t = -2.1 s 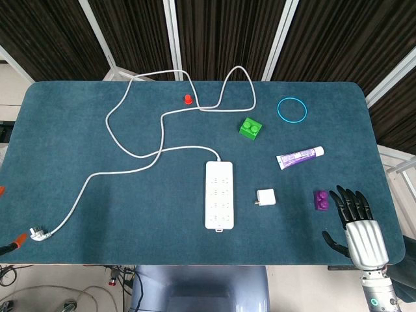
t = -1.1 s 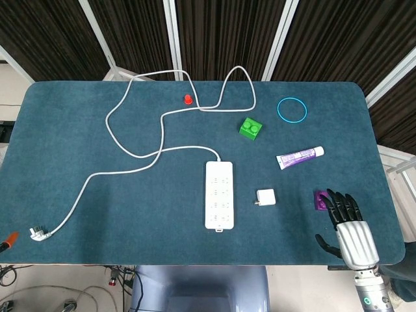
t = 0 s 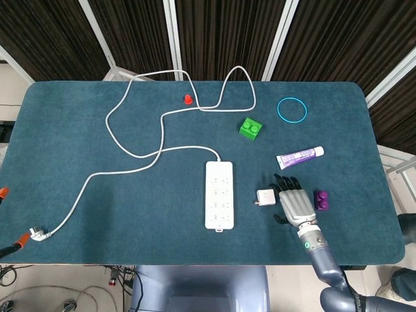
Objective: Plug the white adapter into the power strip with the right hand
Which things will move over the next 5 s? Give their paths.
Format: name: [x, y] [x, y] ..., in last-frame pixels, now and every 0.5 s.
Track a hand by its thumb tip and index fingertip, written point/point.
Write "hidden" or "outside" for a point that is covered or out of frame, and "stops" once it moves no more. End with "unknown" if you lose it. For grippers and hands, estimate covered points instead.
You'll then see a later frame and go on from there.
white adapter: [266, 197] [266, 197] [266, 196] [266, 192] [265, 190] stops
right robot hand: [274, 216]/[269, 185] [271, 220]/[265, 192] [272, 217]/[266, 189] [271, 213]/[265, 186] [268, 210]/[262, 183] [262, 203]/[257, 176] [263, 198]/[257, 170] [278, 203]/[272, 174] [289, 210]/[284, 181] [287, 212]/[282, 184] [284, 214]/[278, 185]

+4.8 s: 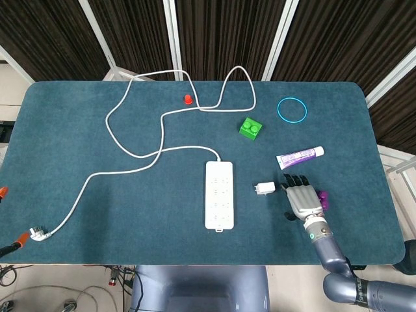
white adapter: [265, 188] [265, 188] [259, 187] [255, 189] stops
right robot hand: [285, 214]/[280, 185] [281, 214]/[274, 185] [274, 212]/[268, 184] [272, 213]/[265, 185] [270, 209]/[263, 180] [270, 205]/[263, 167] [267, 205]/[258, 167] [261, 203]/[252, 172] [255, 200]/[247, 176] [253, 197]/[248, 178] [253, 196]/[250, 180]

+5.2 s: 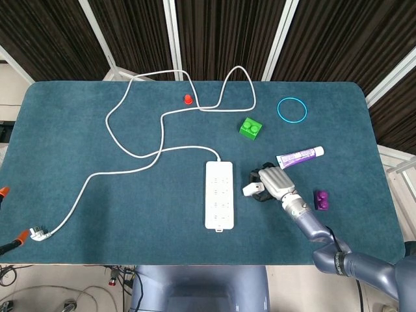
white adapter: [254, 189] [253, 189] [253, 189] [252, 189] [250, 187] [246, 186] [240, 184] [235, 178] [239, 174] [238, 172] [233, 173]
right robot hand: [253, 196]/[250, 180] [252, 194]/[250, 180] [252, 194]/[250, 180] [251, 194]/[249, 180] [249, 194]/[247, 179] [246, 192]/[244, 177] [239, 190]/[236, 175] [232, 186]/[229, 169] [236, 182]/[234, 166] [236, 179]/[236, 164] [230, 180]/[230, 164]

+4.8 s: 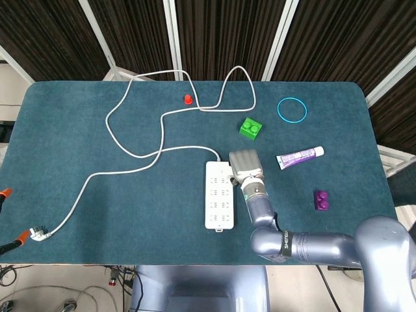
right robot hand: [232, 179]/[232, 164] [228, 181]/[227, 165] [228, 182]/[226, 166] [228, 182]/[227, 166] [228, 183]/[227, 166] [227, 183]/[226, 167] [227, 183]/[225, 167] [226, 184]/[224, 168] stops

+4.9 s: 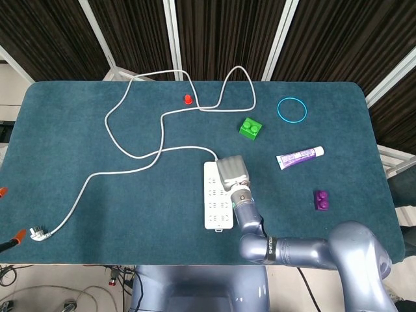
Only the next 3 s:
right robot hand: [225, 185]/[222, 169] [224, 186]/[221, 170] [223, 187]/[219, 170] [224, 191]/[217, 167] [229, 187]/[220, 153] [256, 186]/[247, 146] [315, 220]/[317, 180]

